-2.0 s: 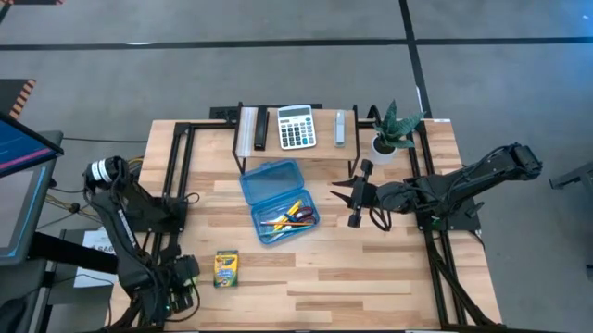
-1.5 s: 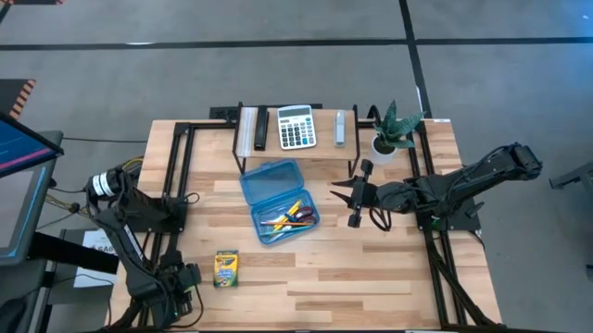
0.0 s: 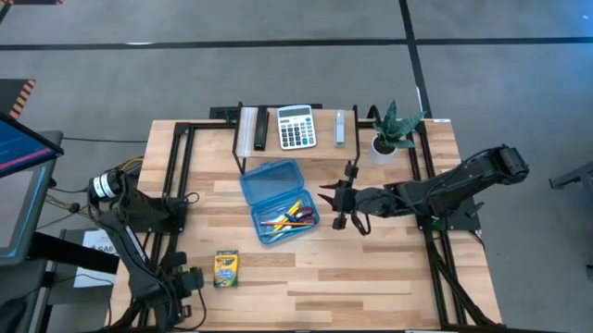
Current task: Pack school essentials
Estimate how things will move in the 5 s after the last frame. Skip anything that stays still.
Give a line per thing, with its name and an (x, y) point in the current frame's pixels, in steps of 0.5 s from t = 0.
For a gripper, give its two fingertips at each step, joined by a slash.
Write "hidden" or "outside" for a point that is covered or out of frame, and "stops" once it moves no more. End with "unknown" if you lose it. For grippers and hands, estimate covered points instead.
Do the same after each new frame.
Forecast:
green sticky note pad: (186, 277) (212, 266) (246, 237) (274, 223) hidden hidden (275, 223) stops
robot's left gripper: (190, 286)/(190, 286) (205, 273)/(205, 273) (243, 239)/(243, 239) (274, 224)/(274, 225) (280, 221)/(278, 232) (278, 223)/(277, 233) (277, 228)/(277, 235) (248, 241)/(248, 245) (228, 258)/(231, 262) (216, 262)/(231, 274) (221, 265)/(243, 274)

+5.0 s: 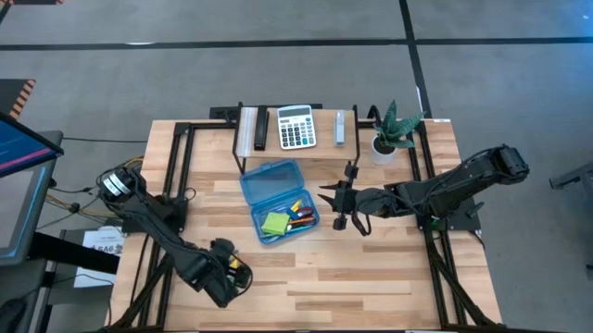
yellow crayon box: (228, 268) (225, 267) (223, 266) (221, 265) (222, 267) (221, 271) (218, 275) (237, 258) (273, 220) stops
robot's left gripper: (220, 265)/(243, 274) (213, 270)/(236, 276) (218, 266)/(240, 271) (201, 251)/(222, 264) (212, 258)/(230, 273) (212, 259)/(227, 274) (215, 259)/(227, 273) (234, 245)/(243, 263) (279, 206)/(285, 225) (284, 209)/(288, 227) (284, 207)/(289, 229)

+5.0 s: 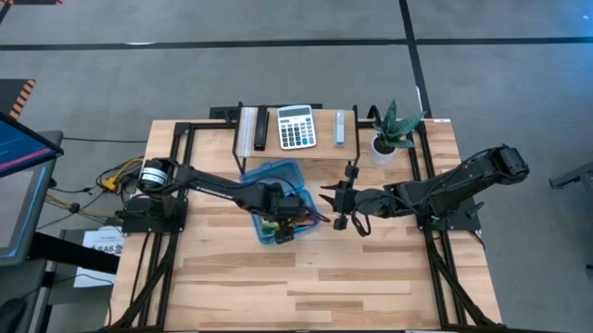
robot's left gripper: (284, 207)/(289, 229) (288, 209)/(290, 230) (276, 211)/(278, 218) (267, 206)/(267, 207) (256, 198)/(256, 198) (250, 194)/(250, 194) (240, 192)/(240, 192) (247, 196)/(247, 196) (250, 206)/(250, 206) (246, 207)/(246, 207) (243, 207)/(243, 207)
robot's right gripper: (320, 194)/(322, 186) (321, 195)/(322, 187) (321, 195)/(322, 187) (320, 188)/(323, 181) (312, 187)/(314, 180) (310, 175)/(311, 174) (310, 167)/(310, 167) (311, 168)/(311, 168) (311, 191)/(311, 190) (316, 187)/(316, 186) (317, 187)/(317, 187)

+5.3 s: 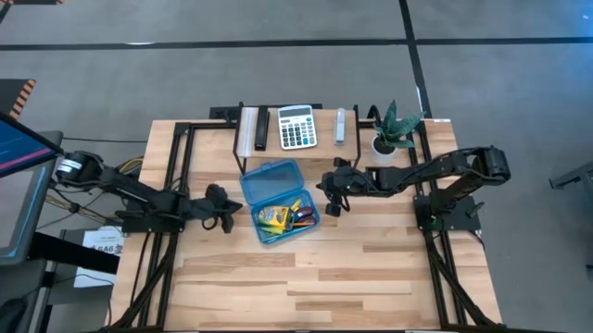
green sticky note pad: (272, 224) (272, 224) (271, 226) (271, 230) (271, 230) (267, 236) (266, 245) (269, 253) stops
yellow crayon box: (274, 216) (274, 216) (274, 218) (275, 222) (275, 223) (271, 229) (272, 239) (273, 246) stops
blue plastic pencil case: (279, 202) (279, 202) (279, 203) (280, 207) (282, 208) (282, 214) (283, 225) stops
red-handled scissors: (296, 216) (296, 216) (296, 219) (296, 225) (296, 227) (293, 237) (294, 249) stops
robot's left gripper: (243, 206)/(243, 206) (250, 210)/(250, 210) (254, 211)/(254, 211) (254, 215)/(254, 215) (254, 215)/(254, 215) (254, 214)/(254, 214) (254, 227)/(254, 227) (249, 235)/(249, 235) (242, 215)/(242, 215) (244, 206)/(244, 206) (248, 203)/(248, 203)
robot's right gripper: (317, 187)/(317, 187) (319, 198)/(319, 198) (317, 216)/(317, 216) (321, 245)/(321, 244) (319, 205)/(319, 204) (310, 212)/(310, 211) (315, 232)/(316, 231) (325, 223)/(325, 223) (321, 201)/(321, 201) (314, 199)/(314, 199) (312, 198)/(312, 197)

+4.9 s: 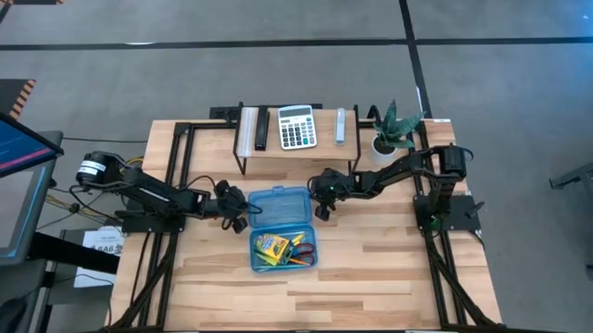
blue plastic pencil case: (282, 229) (283, 229) (283, 229) (283, 229) (283, 229) (283, 229) (283, 229) (282, 230) (281, 234) (282, 238) (284, 242)
red-handled scissors: (296, 252) (296, 252) (296, 252) (296, 252) (296, 252) (296, 252) (296, 252) (295, 254) (292, 261) (291, 267) (292, 271)
robot's left gripper: (248, 204)/(248, 204) (249, 200)/(249, 200) (242, 202)/(242, 202) (243, 202)/(243, 202) (244, 203)/(244, 203) (247, 203)/(247, 203) (252, 203)/(252, 203) (253, 203)/(253, 203) (254, 201)/(254, 201) (261, 202)/(261, 202) (264, 207)/(264, 207)

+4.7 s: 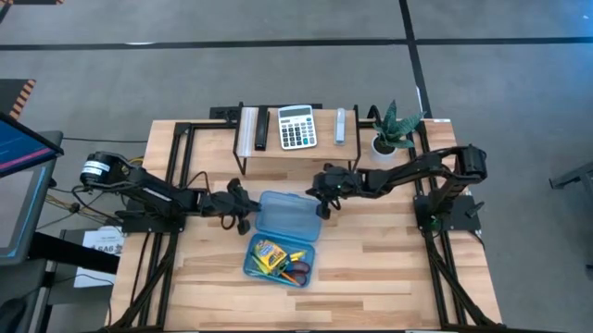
blue plastic pencil case: (283, 240) (285, 244) (286, 250) (283, 262) (280, 265) (280, 265) (281, 265) (284, 261) (288, 253) (289, 246) (290, 240)
robot's left gripper: (262, 205)/(262, 205) (267, 210)/(267, 210) (267, 210)/(267, 210) (264, 208)/(264, 208) (255, 232)/(255, 232) (269, 281)/(269, 281) (273, 297)/(273, 297) (278, 286)/(278, 286) (285, 277)/(285, 277) (292, 268)/(292, 268) (292, 264)/(292, 264)
robot's right gripper: (306, 194)/(306, 193) (305, 199)/(305, 199) (299, 214)/(299, 214) (293, 241)/(293, 240) (286, 264)/(286, 263) (285, 258)/(285, 257) (286, 258)/(286, 257) (290, 255)/(290, 254) (298, 251)/(298, 251) (312, 279)/(312, 278) (310, 272)/(310, 271)

